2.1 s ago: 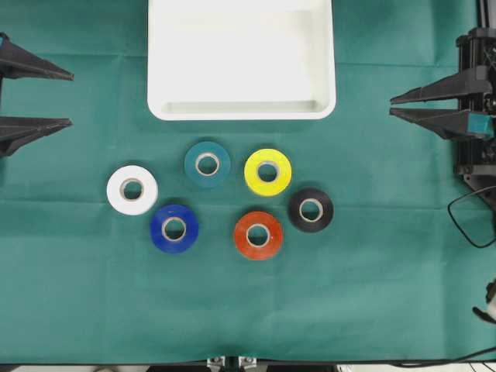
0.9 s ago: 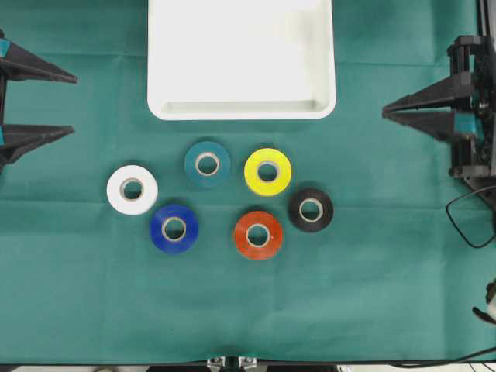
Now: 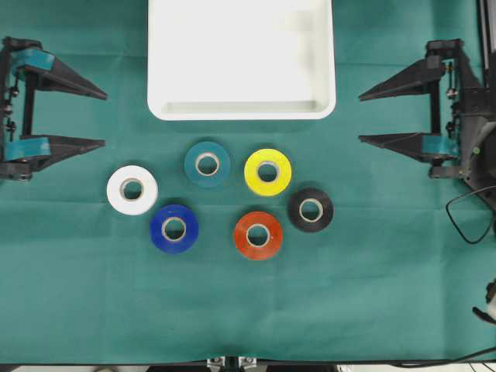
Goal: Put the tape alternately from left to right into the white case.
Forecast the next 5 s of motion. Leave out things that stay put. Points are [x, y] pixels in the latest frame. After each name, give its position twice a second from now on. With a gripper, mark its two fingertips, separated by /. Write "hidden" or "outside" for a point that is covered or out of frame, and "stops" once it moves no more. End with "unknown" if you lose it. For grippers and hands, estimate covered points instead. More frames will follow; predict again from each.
robot's left gripper: [106, 100]/[103, 142] [124, 113]/[122, 152] [141, 121]/[140, 158] [146, 125]/[146, 162] stops
robot's right gripper: [366, 142]/[364, 94] [348, 149]/[348, 103] [335, 153]/[336, 109] [318, 156]/[320, 113] [317, 156]/[319, 113] [323, 184]/[323, 141] [329, 195]/[329, 154] [326, 201]/[328, 163] [313, 211]/[315, 174] [307, 213]/[309, 177] [307, 201]/[307, 189]

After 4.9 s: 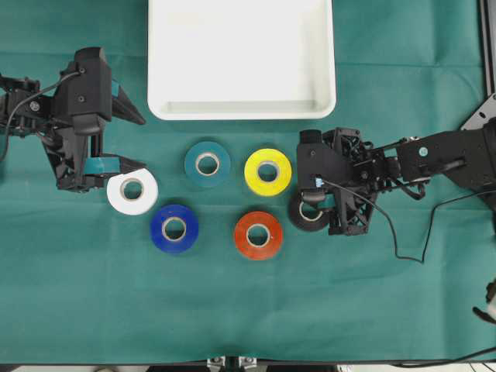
black tape roll: [311, 210] [312, 208] [313, 206] [303, 157] [305, 101] [303, 60] [297, 34] [295, 28] [292, 35] stops
robot's right gripper: [307, 202]/[308, 188] [308, 200]/[309, 188] [312, 196]/[313, 183] [301, 151]/[304, 138] [305, 91]/[310, 78] [305, 43]/[311, 32] [298, 24]/[305, 13] [297, 18]/[304, 8] [289, 28]/outside [290, 25]/outside [287, 77]/[300, 40]

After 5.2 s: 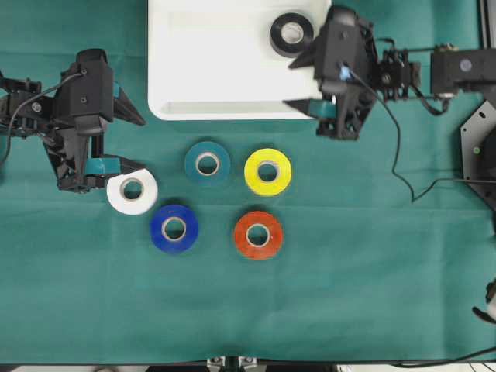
blue tape roll: [174, 229] [174, 229] [174, 229] [174, 229] [174, 229] [174, 229] [174, 229] [174, 229] [174, 226] [176, 218] [176, 216]
robot's left gripper: [144, 127]/[144, 163] [144, 127]/[144, 163] [144, 130]/[143, 165] [149, 161]/[148, 196] [176, 187]/[173, 222] [171, 189]/[173, 222] [177, 192]/[179, 224] [176, 189]/[178, 220] [176, 191]/[178, 218] [177, 200]/[178, 204] [182, 201]/[182, 205]
robot's right gripper: [285, 103]/[294, 64] [293, 164]/[294, 124] [300, 177]/[301, 138] stops

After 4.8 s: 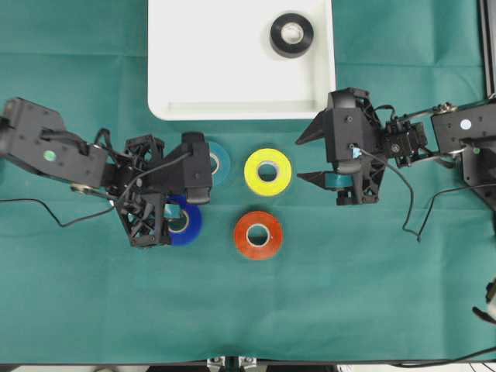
blue tape roll: [177, 221] [174, 209] [198, 145] [220, 86] [232, 43] [236, 31] [239, 28] stops
robot's left gripper: [180, 202]/[180, 206] [175, 191]/[175, 195] [199, 132]/[199, 136] [223, 70]/[224, 74] [233, 26]/[233, 29] [238, 11]/[238, 15] outside/[244, 19] outside/[233, 39] [219, 36]/[222, 85] [219, 92]/[213, 142] [205, 134]/[198, 182]

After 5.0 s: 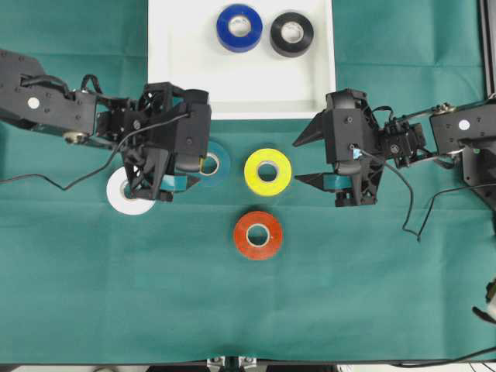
yellow tape roll: [267, 172] [267, 172] [267, 172] [267, 172] [267, 172] [267, 172] [267, 172] [267, 171] [266, 171] [261, 168] [253, 158]
robot's left gripper: [205, 133]/[198, 182] [198, 159]/[191, 208] stops
robot's right gripper: [298, 181]/[298, 142] [297, 182]/[296, 143] [299, 194]/[297, 155] [304, 210]/[298, 172] [287, 199]/[280, 162] [281, 206]/[274, 170] [276, 210]/[269, 176] [274, 202]/[269, 174] [271, 195]/[268, 180] [268, 201]/[265, 185] [266, 199]/[263, 183]

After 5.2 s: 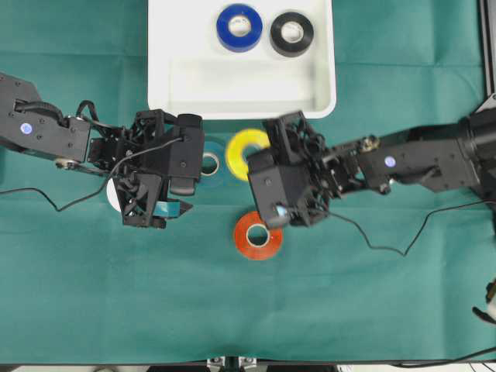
yellow tape roll: [250, 154] [245, 104] [244, 83] [245, 71] [245, 68] [243, 76] stops
robot's right gripper: [256, 183]/[254, 166] [247, 132]/[246, 115] [244, 109]/[245, 93] [244, 96]/[245, 80] [243, 94]/[244, 78] [242, 106]/[245, 65] [242, 104]/[245, 66] [250, 112]/[252, 73] [263, 162]/[260, 121] [274, 192]/[269, 152] [285, 195]/[281, 155]

